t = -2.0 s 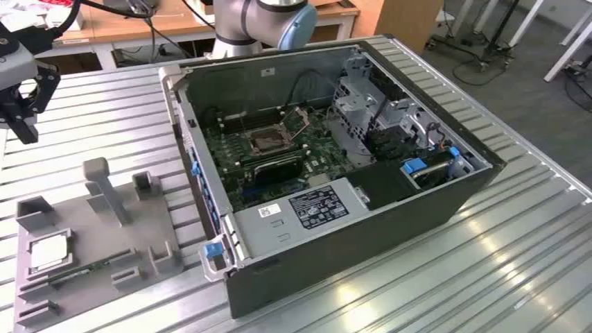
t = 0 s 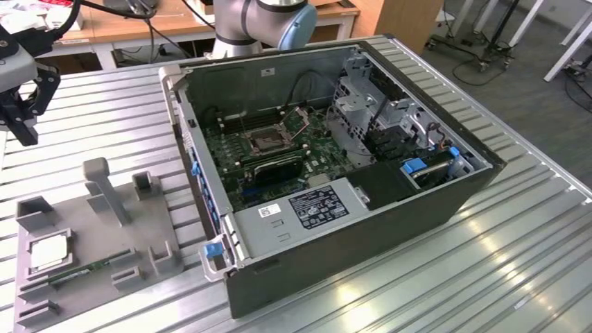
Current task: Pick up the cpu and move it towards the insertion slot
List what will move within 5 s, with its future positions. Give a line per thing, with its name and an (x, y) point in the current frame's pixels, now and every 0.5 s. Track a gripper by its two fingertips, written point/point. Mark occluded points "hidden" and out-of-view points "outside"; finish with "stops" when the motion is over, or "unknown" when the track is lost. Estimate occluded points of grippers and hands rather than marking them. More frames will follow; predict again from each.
gripper: (93, 190)/(93, 190) (93, 190)/(93, 190) (93, 191)/(93, 191) (93, 191)/(93, 191) (91, 192)/(90, 192) (86, 193)/(86, 193) (81, 194)/(80, 194) (77, 195)/(76, 195) (73, 196)/(73, 196) stops

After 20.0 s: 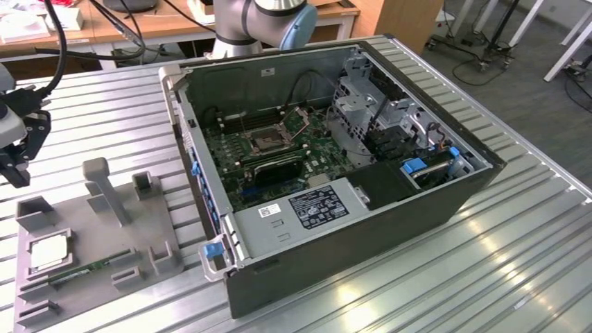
gripper: (84, 226)/(83, 226) (84, 227)/(84, 228) (86, 229)/(85, 229) (87, 231)/(87, 232) (88, 233)/(87, 233) (88, 233)/(88, 233) (89, 234)/(88, 234) stops

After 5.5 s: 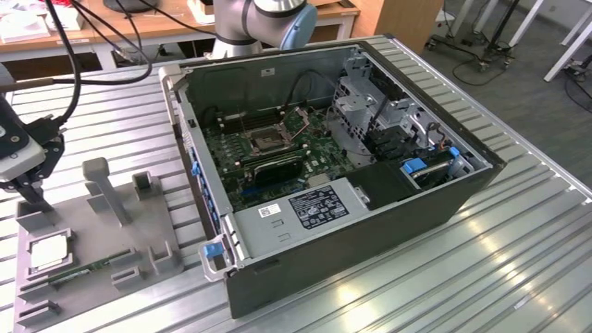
gripper: (92, 239)/(92, 239) (91, 240)/(91, 240) (88, 242)/(87, 242) (85, 245)/(84, 245) (83, 247)/(82, 248) (82, 250)/(82, 250) (82, 251)/(82, 251) (82, 252)/(82, 252) (82, 253)/(82, 254) (83, 256)/(82, 256) (83, 258)/(83, 258)

